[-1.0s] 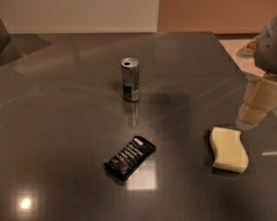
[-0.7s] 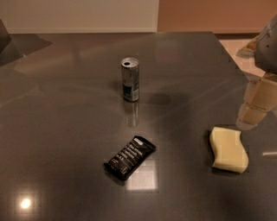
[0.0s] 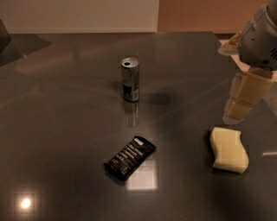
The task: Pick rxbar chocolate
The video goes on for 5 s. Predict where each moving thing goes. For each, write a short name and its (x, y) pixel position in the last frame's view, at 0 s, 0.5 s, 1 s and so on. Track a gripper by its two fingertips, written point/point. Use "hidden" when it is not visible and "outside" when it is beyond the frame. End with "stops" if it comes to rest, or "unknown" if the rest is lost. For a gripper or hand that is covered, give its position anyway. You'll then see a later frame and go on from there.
robot gripper: (219, 51)/(230, 122) (189, 58)/(206, 129) (161, 73)/(187, 144) (142, 89)/(175, 159) (129, 103)/(168, 171) (123, 111)/(166, 174) (120, 119)/(163, 175) (118, 127)/(159, 176) (116, 135)/(156, 177) (119, 144)/(142, 167) (122, 150)/(139, 166)

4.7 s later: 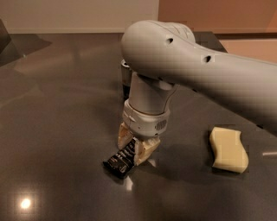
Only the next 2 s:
black chocolate RXBAR: (128, 156) (133, 162) (137, 157) (143, 141) (152, 112)
robot gripper: (120, 148)/(137, 164) (124, 152)/(140, 167) (128, 147)/(144, 163) (134, 131)/(150, 148) (145, 103)/(159, 120)

